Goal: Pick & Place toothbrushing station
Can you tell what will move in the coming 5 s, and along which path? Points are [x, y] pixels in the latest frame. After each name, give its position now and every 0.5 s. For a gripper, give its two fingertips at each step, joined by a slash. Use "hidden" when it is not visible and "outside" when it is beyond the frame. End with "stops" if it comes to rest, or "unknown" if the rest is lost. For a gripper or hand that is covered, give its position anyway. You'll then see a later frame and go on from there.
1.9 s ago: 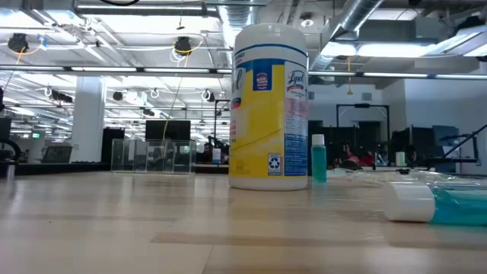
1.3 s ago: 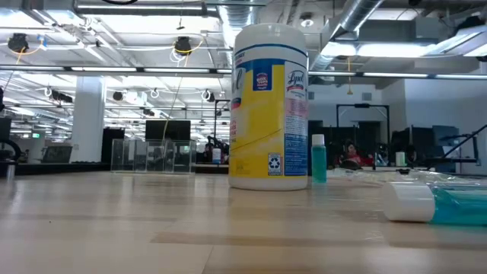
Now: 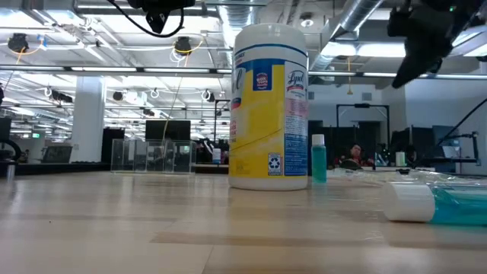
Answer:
green toothbrush in clear wrapper: [350, 174] [350, 174] [350, 174] [350, 174] [350, 174] [350, 174] [350, 174] [350, 174] [347, 166] [335, 132] [314, 89]
robot's right gripper: [394, 89]/[394, 89] [386, 123]/[386, 123] [366, 151]/[366, 151] [360, 166]/[361, 166] [355, 171]/[358, 168] [356, 170]/[359, 168] [356, 178]/[359, 176] [354, 176]/[354, 176] [344, 168]/[344, 168] [322, 123]/[322, 123] [304, 83]/[304, 83]

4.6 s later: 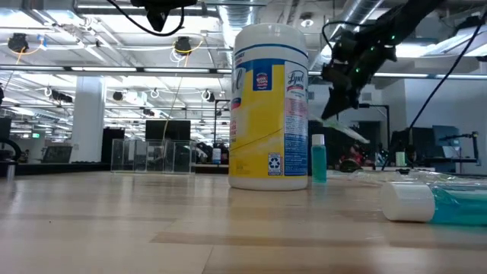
green toothbrush in clear wrapper: [333, 123] [309, 81] [294, 43] [279, 5] [279, 5] [279, 5] [277, 5] [270, 9] [267, 11] [266, 11] [243, 18]
robot's left gripper: [196, 3]/[196, 3] outside outside outside outside [249, 4]/outside [256, 6]/outside [267, 3]/outside outside outside [250, 9]/[250, 9]
robot's right gripper: [319, 116]/[319, 116] [300, 75]/[300, 75] [284, 29]/[284, 29] outside outside outside outside outside outside outside outside

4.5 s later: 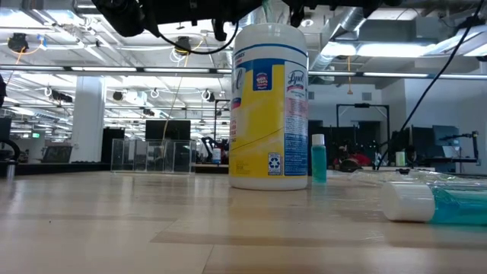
green toothbrush in clear wrapper: [266, 11] [243, 18] [212, 28] [177, 47] [157, 68] [145, 84] [143, 103] [141, 119] [140, 127] [141, 130] [142, 131]
robot's left gripper: outside [250, 9]/[250, 9] [217, 22]/[217, 22] [176, 44]/[176, 44] [155, 76]/[156, 76] [148, 85]/[149, 85] [145, 100]/[145, 100] [143, 115]/[144, 115] [142, 122]/[144, 122] [141, 123]/[145, 123] [141, 126]/[144, 127]

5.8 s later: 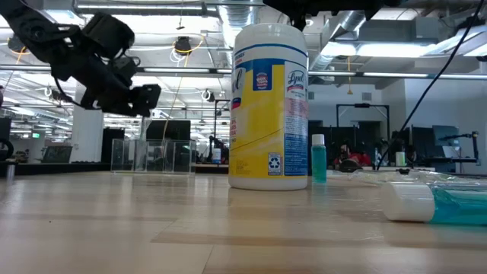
robot's left gripper: [136, 114]/[148, 114] [142, 90]/[152, 88] [159, 80]/[166, 74] [165, 66]/[169, 57] [166, 58]/[168, 46] [175, 55]/[176, 42] [175, 53]/[176, 41] stops
robot's right gripper: outside outside [270, 14]/[269, 20] [279, 33]/[277, 39] [301, 37]/[300, 41] [332, 74]/[332, 78] [349, 120]/[351, 121] [359, 141]/[361, 142] [366, 156]/[369, 157] [361, 172]/[364, 172] [361, 170]/[366, 170]

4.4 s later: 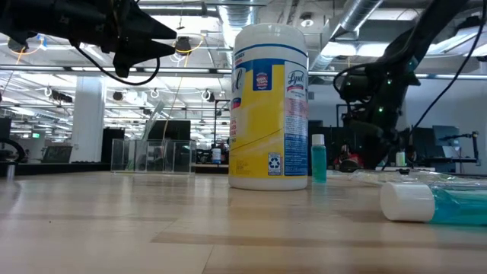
blue toothbrush in clear wrapper: [364, 176] [364, 176] [363, 176] [362, 176] [355, 163] [344, 144] [317, 109] [298, 71] [287, 36] [280, 15] [278, 5]
robot's left gripper: [175, 51]/[176, 38] [175, 51]/[176, 38] [175, 51]/[176, 37] [175, 51]/[176, 37] [175, 51]/[176, 37] [175, 49]/[176, 36] [176, 41]/[177, 26] [177, 27]/[178, 12] [185, 25]/[186, 9] [210, 6]/outside outside
robot's right gripper: [362, 172]/[365, 172] [360, 168]/[365, 168] [361, 177]/[365, 177] [363, 177]/[364, 177] [359, 169]/[359, 169] [344, 139]/[344, 139] [319, 107]/[319, 107] [301, 75]/[301, 75] [289, 32]/[289, 32] [285, 10]/[285, 10] [286, 2]/[286, 2]

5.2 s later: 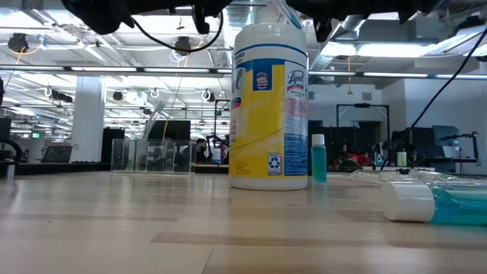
blue toothbrush in clear wrapper: [278, 2] [278, 2] [278, 2] [278, 2] [273, 3] [254, 12] [228, 28] [201, 44] [176, 62] [153, 81] [140, 91]
robot's left gripper: outside outside outside outside outside outside outside [202, 21]/[202, 20] [174, 48]/[175, 48] [153, 68]/[154, 68] [145, 78]/[145, 78]

